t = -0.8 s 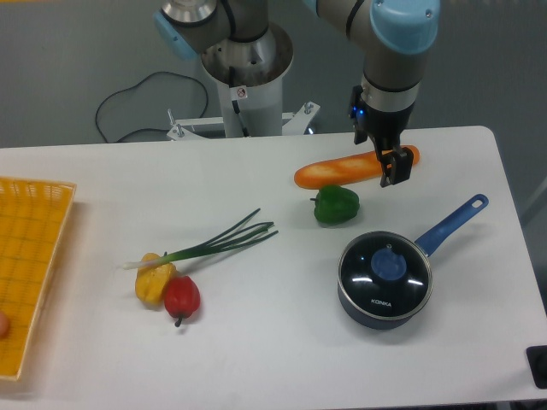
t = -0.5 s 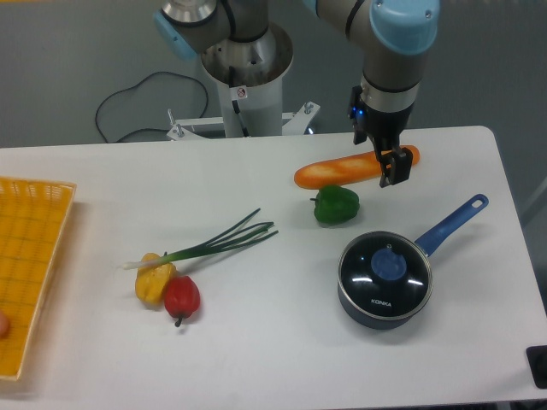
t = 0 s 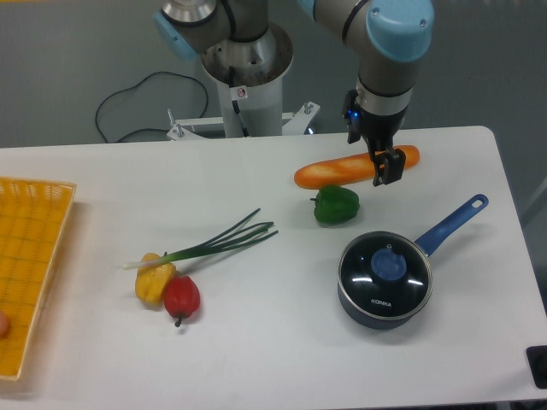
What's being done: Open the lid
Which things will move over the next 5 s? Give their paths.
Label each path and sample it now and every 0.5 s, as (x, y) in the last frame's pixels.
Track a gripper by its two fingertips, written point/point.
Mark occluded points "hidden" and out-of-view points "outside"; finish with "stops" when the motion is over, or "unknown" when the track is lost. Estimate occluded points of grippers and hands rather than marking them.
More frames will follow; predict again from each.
gripper: (377, 182)/(354, 143) (378, 181)/(350, 144) (373, 183)/(345, 146) (384, 192)/(354, 156) (405, 218)/(373, 183) (414, 239)/(374, 209) (410, 259)/(365, 233) (413, 268)/(368, 245) (419, 276)/(374, 250) (418, 278)/(373, 253) (415, 277)/(370, 252)

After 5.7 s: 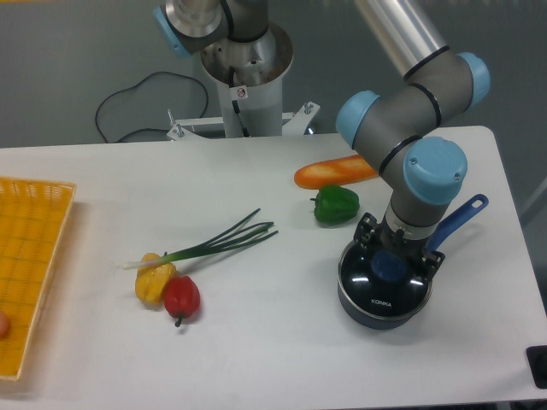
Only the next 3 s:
glass pot lid with blue knob: (385, 275) (385, 272) (385, 270) (380, 264) (356, 251) (331, 250) (317, 254)
gripper: (410, 276)/(371, 254) (405, 274)/(373, 256) (402, 272)/(377, 258) (400, 260)/(376, 246) (371, 247)/(348, 231) (342, 246)/(320, 229) (326, 251)/(305, 233)

